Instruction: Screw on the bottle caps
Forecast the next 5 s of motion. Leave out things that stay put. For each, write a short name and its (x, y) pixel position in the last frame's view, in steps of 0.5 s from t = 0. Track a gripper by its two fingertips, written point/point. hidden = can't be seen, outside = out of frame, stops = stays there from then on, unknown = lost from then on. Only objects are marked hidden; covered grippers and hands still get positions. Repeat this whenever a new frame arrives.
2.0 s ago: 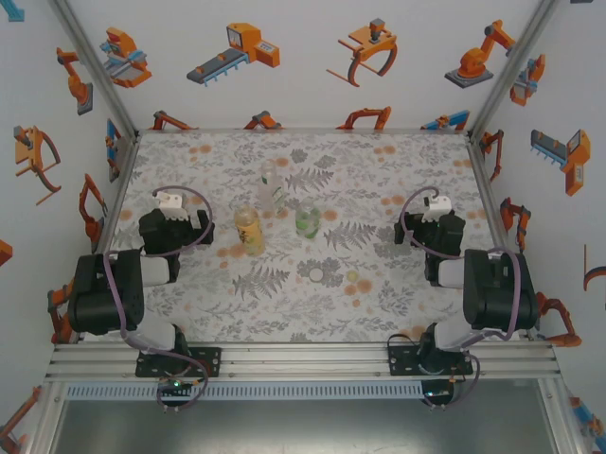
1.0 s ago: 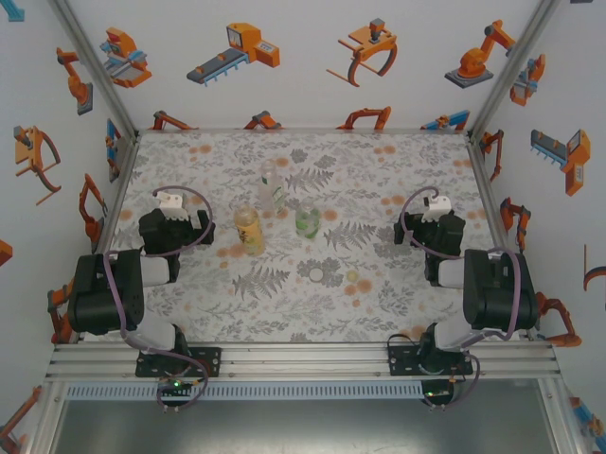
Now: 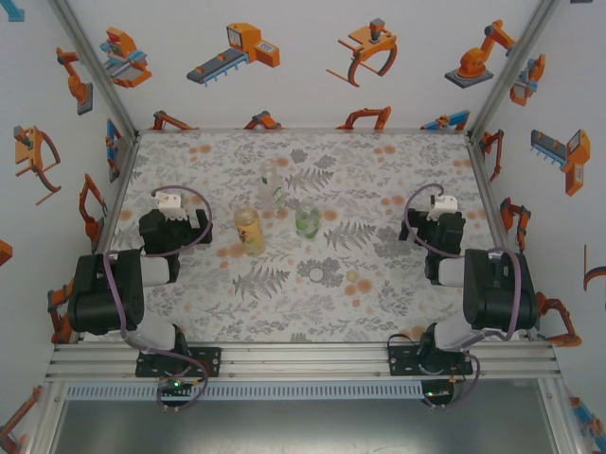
clear bottle with green label: (308, 219) (308, 219) (308, 219) (308, 219) (308, 219) (308, 219) (307, 219) (307, 220) (312, 214) (329, 220) (339, 221)
robot's left gripper: (181, 212)/(210, 213) (172, 196)/(204, 195) (144, 177)/(180, 167) (155, 193)/(191, 191) (145, 196)/(182, 192) (143, 197)/(180, 191) (146, 197)/(183, 192) (147, 197)/(183, 192) (172, 176)/(207, 180) (239, 148)/(267, 169) (286, 176)/(301, 209)
robot's right gripper: (408, 211)/(439, 214) (409, 197)/(438, 196) (355, 200)/(381, 187) (318, 204)/(336, 186) (295, 196)/(310, 176) (293, 209)/(306, 191) (294, 211)/(304, 197) (294, 210)/(304, 198) (301, 205)/(312, 191) (316, 210)/(328, 196) (327, 209)/(339, 193)

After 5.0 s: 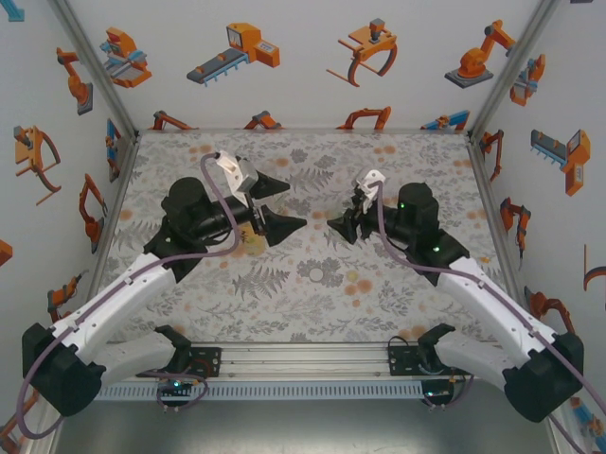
clear bottle with green label: (339, 221) (337, 230) (335, 227) (334, 220) (336, 219) (338, 217) (319, 206) (299, 197) (277, 197) stops
robot's left gripper: (287, 177)/(302, 210) (302, 192)/(306, 233) (326, 204)/(324, 246) (344, 205)/(340, 244) (352, 212)/(348, 246) (352, 219)/(349, 242) (341, 209)/(339, 232) (308, 196)/(312, 216) (282, 194)/(290, 213) stops
robot's right gripper: (327, 210)/(339, 194) (328, 231)/(331, 208) (331, 224)/(331, 199) (330, 222)/(330, 197) (330, 222)/(331, 197) (332, 221)/(333, 196) (334, 218)/(340, 187) (332, 210)/(344, 187) (323, 227)/(339, 219) (333, 242)/(348, 240) (335, 251)/(351, 251)

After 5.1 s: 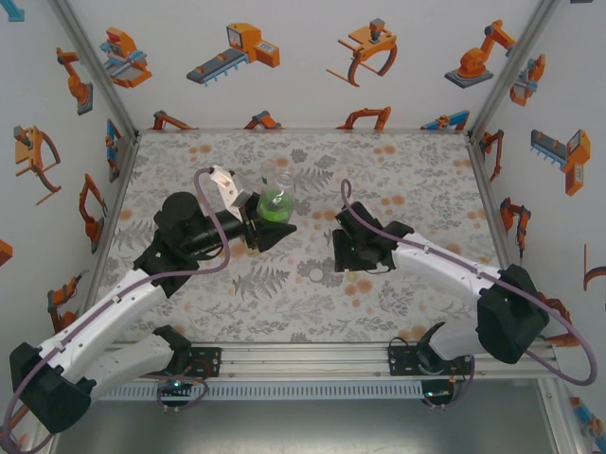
clear bottle with green label: (277, 200) (277, 200) (279, 200) (279, 200) (279, 201) (281, 203) (282, 206) (284, 209) (293, 228) (295, 248) (295, 258)
translucent white bottle cap: (392, 273) (392, 273) (392, 273) (392, 273) (392, 273) (389, 268) (386, 260) (383, 253) hidden (345, 239) (339, 249)
robot's left gripper: (283, 197)/(292, 215) (283, 197)/(291, 215) (284, 197)/(293, 215) (284, 199)/(293, 217) (284, 199)/(293, 216) (283, 198)/(293, 215) (283, 197)/(292, 214) (286, 205)/(295, 223) (298, 231)/(302, 252) (297, 241)/(300, 263) (296, 253)/(297, 275)
robot's right gripper: (336, 252)/(352, 252) (375, 251)/(391, 254) (389, 263)/(406, 267) (387, 260)/(403, 263) (386, 256)/(400, 259) (387, 258)/(400, 260) (388, 257)/(399, 260) (382, 235)/(393, 237) (352, 217)/(361, 215) (339, 226)/(344, 216) (335, 248)/(336, 234)

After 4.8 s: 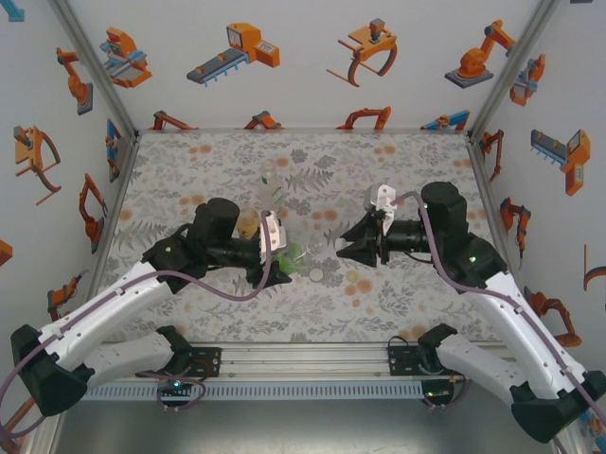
clear bottle with green label: (294, 256) (296, 260) (292, 267) (286, 272) (285, 274) (286, 274) (287, 274) (287, 270) (285, 264) (287, 260) (292, 258)
translucent white bottle cap: (341, 245) (335, 255) (326, 260) (317, 264) (314, 266) (313, 266) (312, 266) (311, 260) (308, 252) (308, 248) (312, 245)
robot's left gripper: (296, 251)/(298, 272) (296, 254)/(297, 276) (293, 260)/(292, 282) (290, 266)/(289, 288) (288, 267)/(287, 289) (288, 268)/(287, 290) (288, 269)/(287, 291) (288, 263)/(288, 285) (288, 254)/(290, 276) (290, 253)/(293, 274) (298, 251)/(299, 273)
robot's right gripper: (335, 242)/(338, 228) (331, 256)/(331, 241) (321, 261)/(319, 246) (313, 266)/(311, 250) (310, 268)/(307, 252) (308, 269)/(305, 253) (307, 270)/(304, 254) (305, 259)/(306, 244) (305, 234)/(311, 227) (311, 227)/(320, 229) (317, 218)/(335, 219)

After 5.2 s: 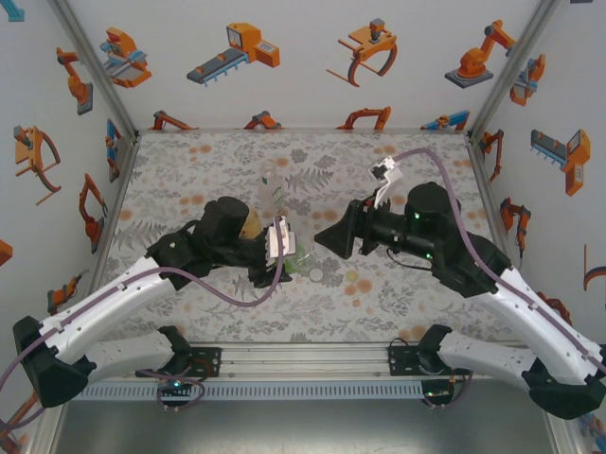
clear bottle with green label: (294, 258) (299, 263) (295, 267) (294, 268) (291, 259) (289, 247) (293, 249) (301, 257) (303, 271) (304, 275) (302, 276)
translucent white bottle cap: (314, 243) (318, 254) (315, 258) (314, 258) (312, 246) (310, 229) (314, 233) (320, 245) (323, 261) (325, 265) (323, 267)
robot's left gripper: (299, 251)/(300, 273) (298, 257)/(297, 280) (297, 261)/(296, 285) (297, 263)/(296, 286) (294, 253)/(295, 276) (294, 239)/(299, 260) (299, 238)/(303, 259) (306, 251)/(307, 273) (306, 270)/(303, 290) (305, 274)/(301, 295) (305, 276)/(301, 297)
robot's right gripper: (321, 216)/(337, 209) (323, 260)/(325, 232) (316, 266)/(314, 240) (312, 261)/(311, 243) (308, 240)/(311, 227) (315, 209)/(322, 209) (323, 205)/(332, 208) (332, 233)/(341, 215) (327, 277)/(325, 247) (322, 275)/(319, 251) (320, 273)/(318, 256)

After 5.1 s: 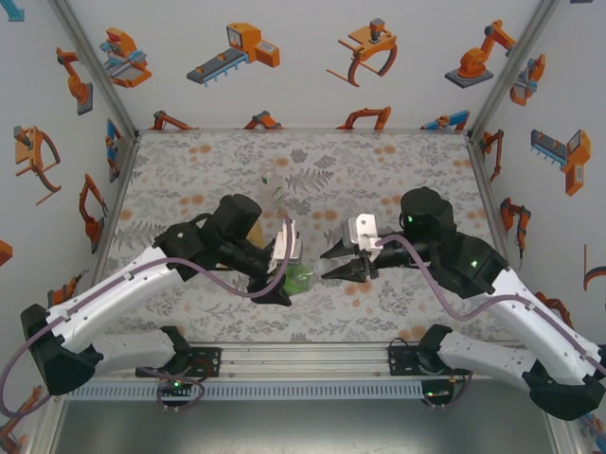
clear bottle with green label: (302, 276) (294, 257) (293, 242) (300, 251) (308, 259) (312, 272) (312, 276) (312, 277) (310, 275) (301, 265) (294, 257)
translucent white bottle cap: (323, 267) (318, 247) (315, 227) (321, 238) (327, 250) (332, 263) (332, 267) (332, 268) (331, 266) (323, 255) (316, 246)
robot's left gripper: (304, 275)/(300, 295) (299, 249)/(301, 271) (299, 230)/(305, 251) (306, 232)/(310, 253) (315, 255)/(313, 277) (316, 274)/(311, 295) (315, 277)/(310, 297) (315, 278)/(309, 298) (315, 279)/(309, 299) (310, 269)/(307, 290) (294, 243)/(298, 265)
robot's right gripper: (319, 271)/(317, 255) (313, 240)/(317, 228) (320, 207)/(329, 207) (325, 206)/(336, 206) (331, 228)/(340, 208) (331, 268)/(330, 240) (325, 273)/(323, 252) (327, 276)/(324, 255) (327, 272)/(325, 256) (321, 261)/(322, 245) (310, 231)/(316, 222)

